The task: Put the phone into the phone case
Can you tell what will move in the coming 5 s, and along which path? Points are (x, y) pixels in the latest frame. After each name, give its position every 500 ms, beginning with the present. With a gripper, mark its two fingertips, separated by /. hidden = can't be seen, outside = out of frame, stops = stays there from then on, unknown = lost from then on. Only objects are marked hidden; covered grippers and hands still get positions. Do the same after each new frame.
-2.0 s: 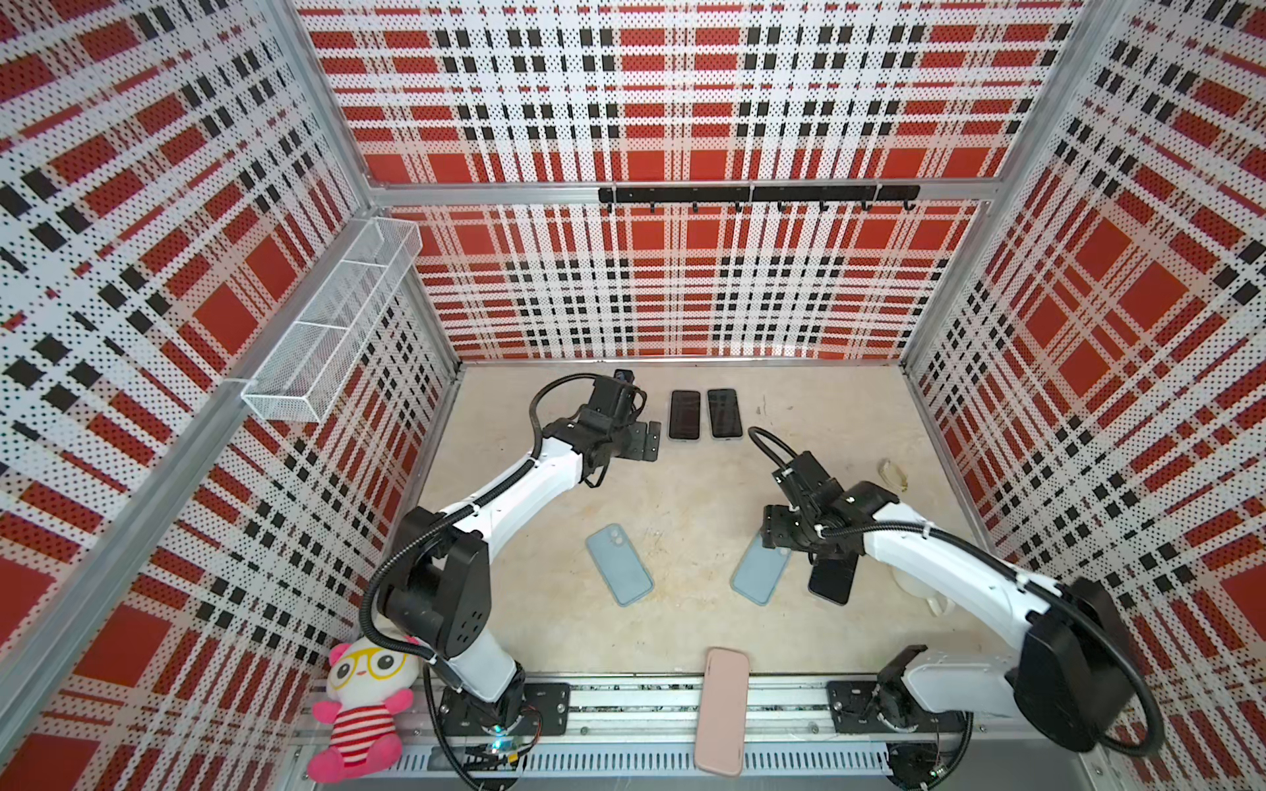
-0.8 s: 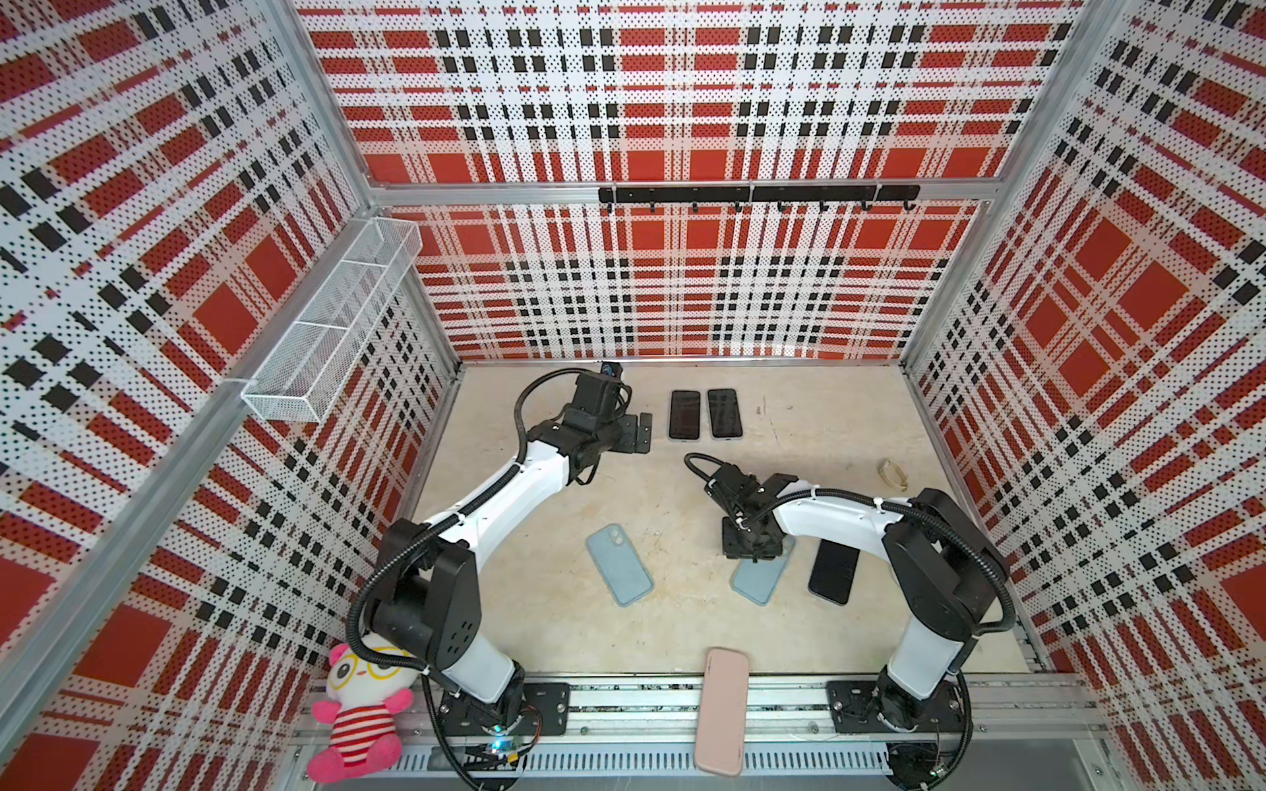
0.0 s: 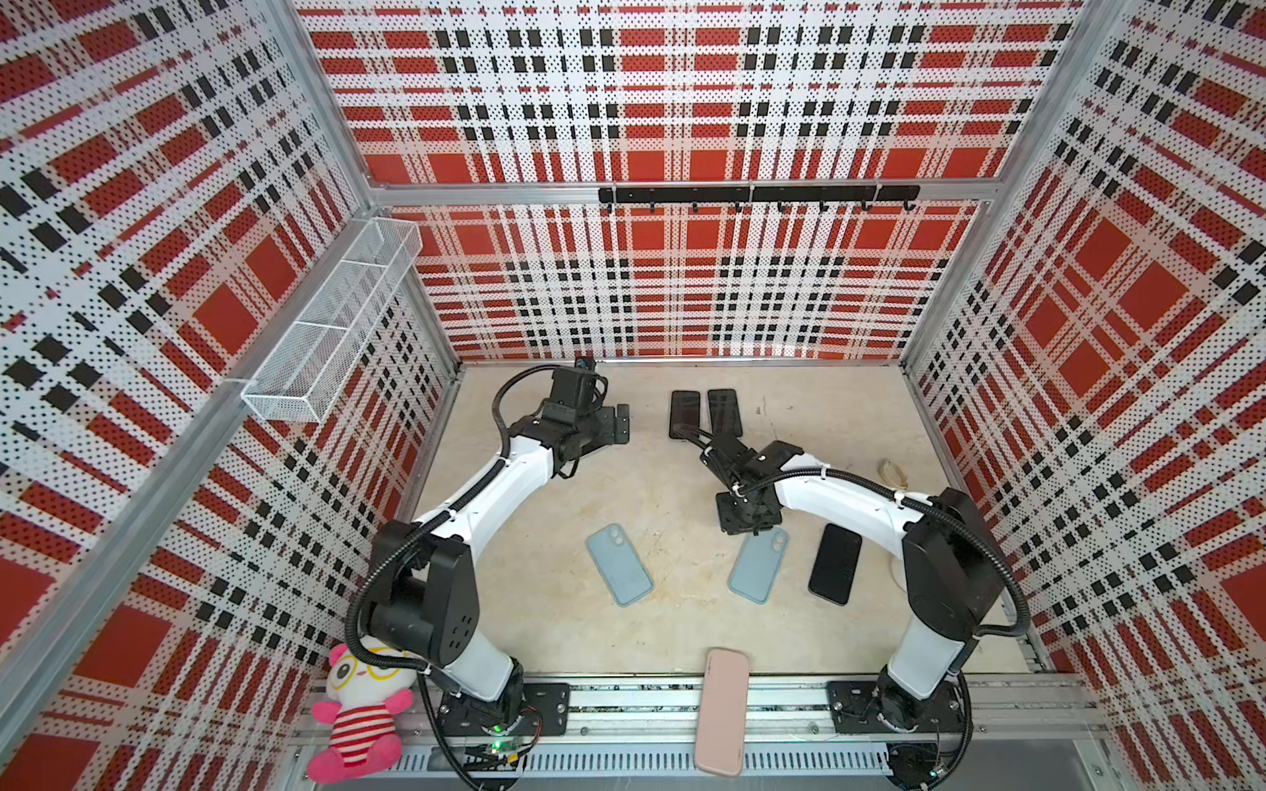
light blue phone case: (758, 564) (755, 557) (748, 539) (731, 515) (722, 509) stops
left gripper: (629, 405)/(629, 443) (630, 407)/(630, 443) (628, 407)/(628, 443) (618, 402)/(620, 440) (606, 399)/(610, 435) (601, 397)/(605, 433) (608, 401)/(612, 439) (628, 417)/(630, 452) (631, 415)/(633, 451) (631, 415)/(632, 451) (643, 419)/(646, 456)
right gripper: (724, 534)/(777, 524) (726, 549)/(777, 544) (718, 542)/(767, 528) (710, 526)/(755, 508) (712, 526)/(747, 521) (709, 524)/(743, 523) (717, 513)/(748, 520) (762, 507)/(785, 541) (808, 564)/(871, 593) (805, 550)/(866, 584) (806, 551)/(864, 577)

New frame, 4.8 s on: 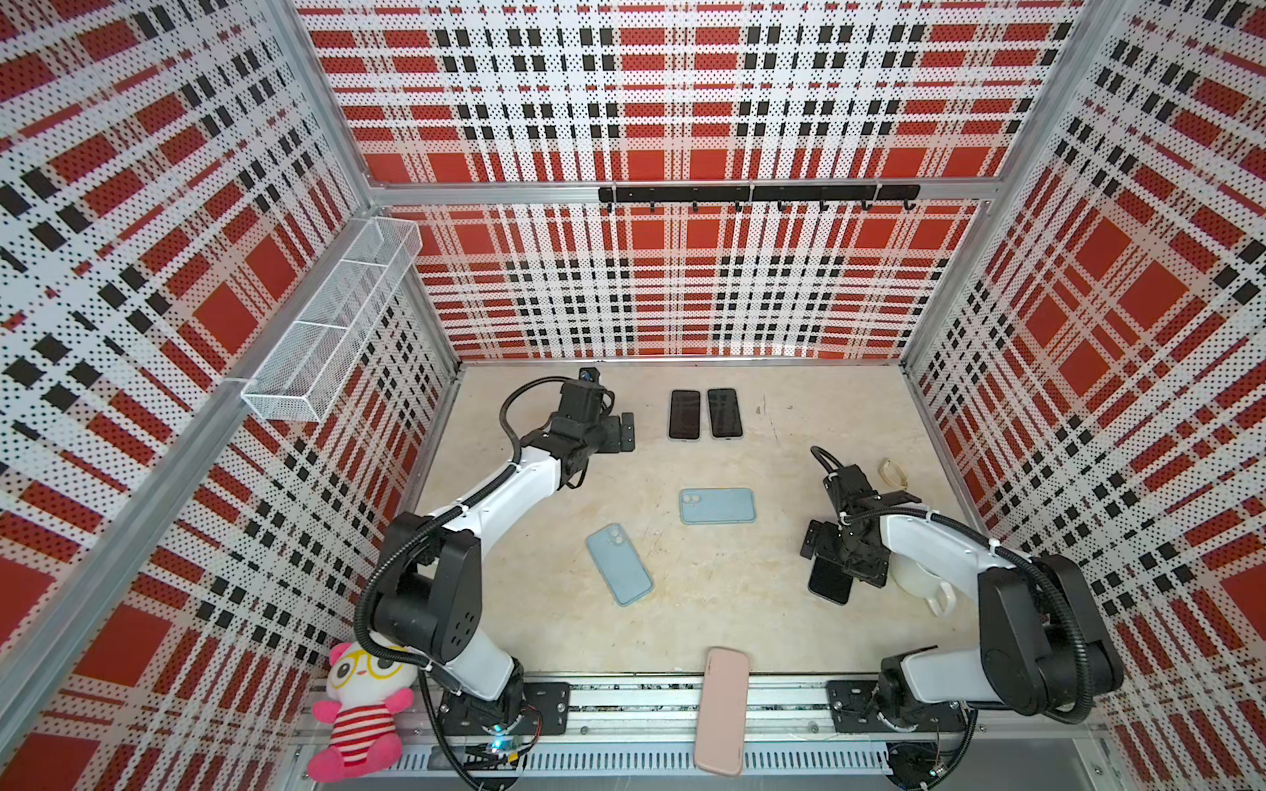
black phone: (835, 564) (835, 564) (833, 562) (775, 528) (724, 501) (710, 500) (706, 501) (704, 484) (697, 460) (696, 464) (709, 469)
left gripper: (633, 413)/(635, 451) (657, 427)/(663, 463) (663, 429)/(671, 467) (667, 427)/(682, 458) (671, 432)/(688, 457) (686, 459)/(685, 479) (693, 478)/(685, 494) (689, 471)/(680, 486) (681, 453)/(673, 469) (678, 459)/(669, 475) (690, 464)/(680, 480)
right gripper: (805, 552)/(864, 579) (807, 550)/(864, 573) (813, 550)/(861, 568) (765, 518)/(799, 538) (722, 491)/(746, 514) (713, 487)/(737, 512) (723, 483)/(750, 507) (744, 474)/(771, 497) (761, 465)/(786, 488) (756, 463)/(781, 487) (745, 464)/(764, 485)

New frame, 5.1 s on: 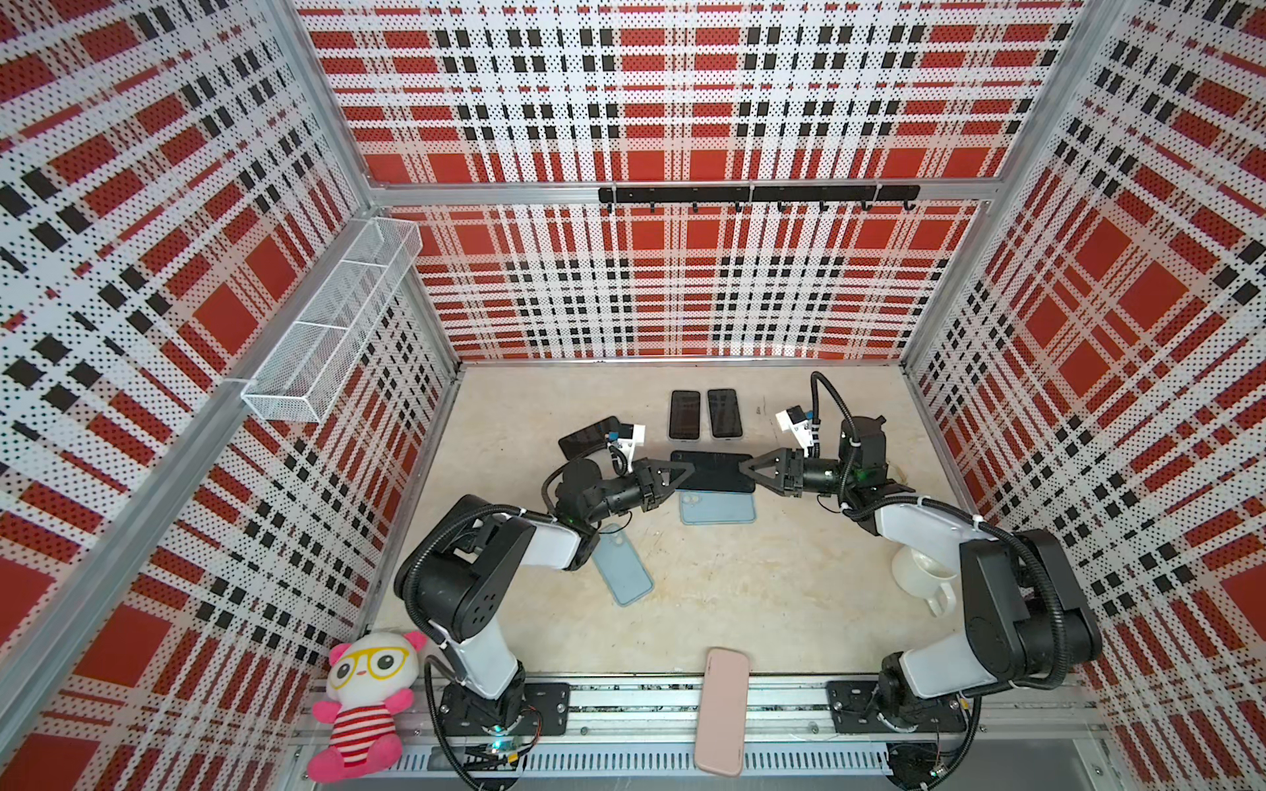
black phone: (712, 471) (715, 464) (752, 456) (759, 480) (751, 493) (748, 496) (733, 505) (730, 507) stops
left gripper: (692, 465)/(683, 481) (690, 454)/(680, 471) (670, 423)/(664, 442) (674, 440)/(673, 457) (684, 471)/(686, 485) (688, 492)/(688, 504) (691, 496)/(691, 508) (692, 503)/(692, 517) (695, 500)/(693, 515) (696, 490)/(692, 504) (680, 492)/(678, 506)
right gripper: (742, 465)/(760, 484) (755, 453)/(762, 478) (783, 450)/(789, 470) (780, 475)/(790, 491) (773, 484)/(783, 500) (767, 486)/(779, 500) (753, 497)/(766, 511) (750, 503)/(766, 517) (745, 502)/(763, 517) (742, 494)/(758, 510) (740, 490)/(756, 506)

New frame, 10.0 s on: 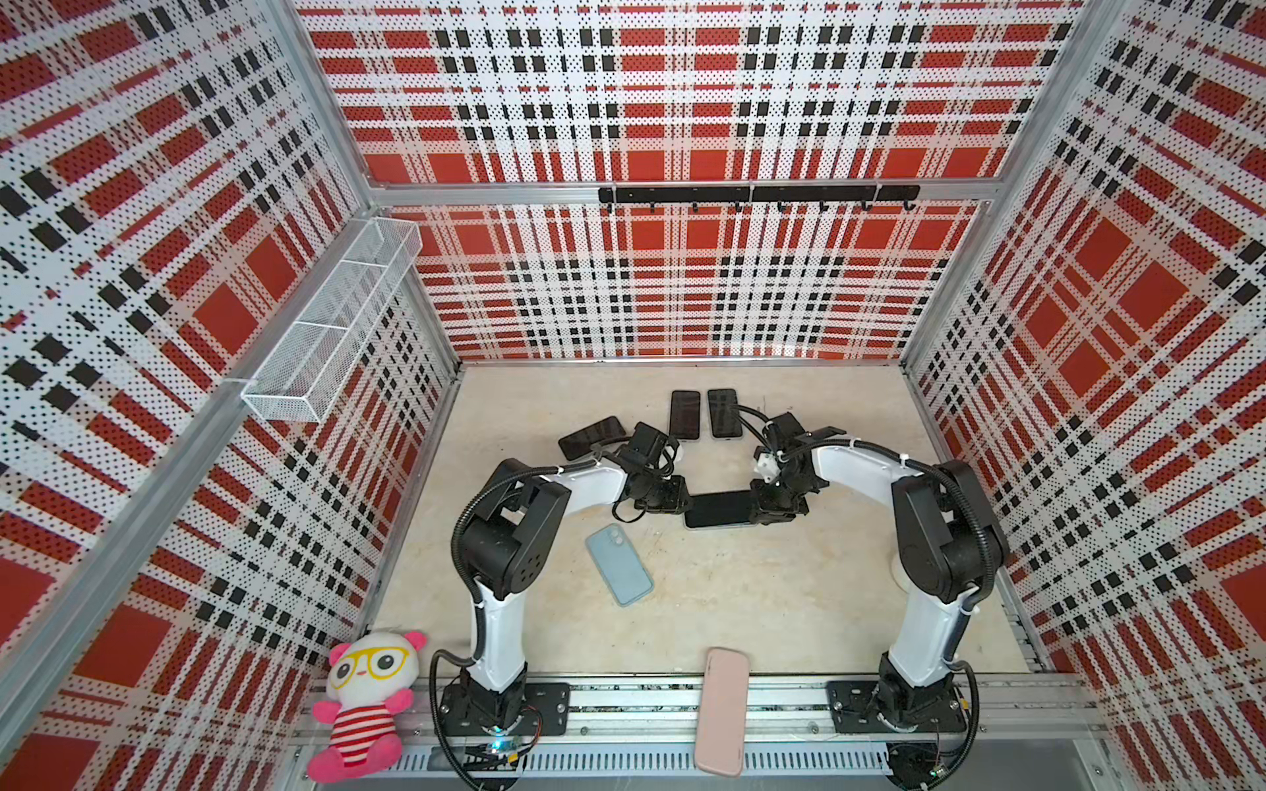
right gripper: (752, 506)/(766, 522) (752, 504)/(765, 522) (750, 503)/(764, 522) (748, 500)/(762, 519) (747, 492)/(762, 507) (750, 486)/(766, 496) (748, 488)/(764, 498) (746, 490)/(762, 500) (740, 491)/(757, 501) (716, 492)/(740, 502) (736, 474)/(760, 479)

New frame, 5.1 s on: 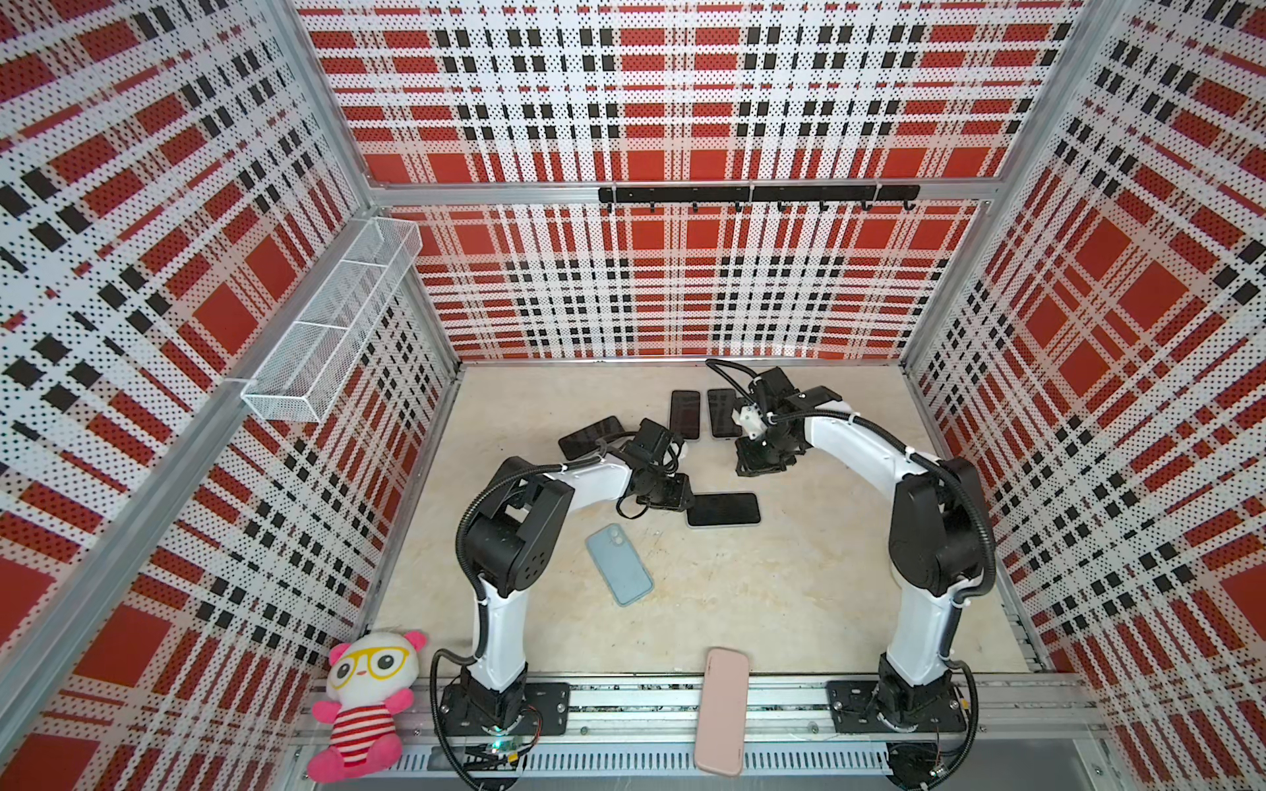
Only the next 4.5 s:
black phone: (724, 508) (724, 508) (706, 526) (706, 526) (709, 525) (727, 513) (784, 448) (769, 413) stops
light blue phone case: (724, 510) (724, 510) (706, 528) (706, 528) (709, 527) (727, 515) (784, 450) (769, 414) stops
left gripper: (692, 494)/(690, 508) (667, 449)/(663, 477) (651, 483)/(647, 510) (621, 456)/(621, 488) (598, 443)/(600, 479) (590, 445)/(594, 481) (591, 450)/(595, 485) (591, 454)/(593, 487) (594, 464)/(595, 498) (617, 502)/(611, 534)
right gripper: (740, 471)/(764, 475) (738, 481)/(764, 479) (736, 540)/(762, 536) (690, 542)/(737, 527) (688, 542)/(737, 527) (707, 529)/(755, 516) (763, 458)/(811, 458) (751, 424)/(796, 424) (749, 437)/(792, 442) (764, 479)/(767, 504)

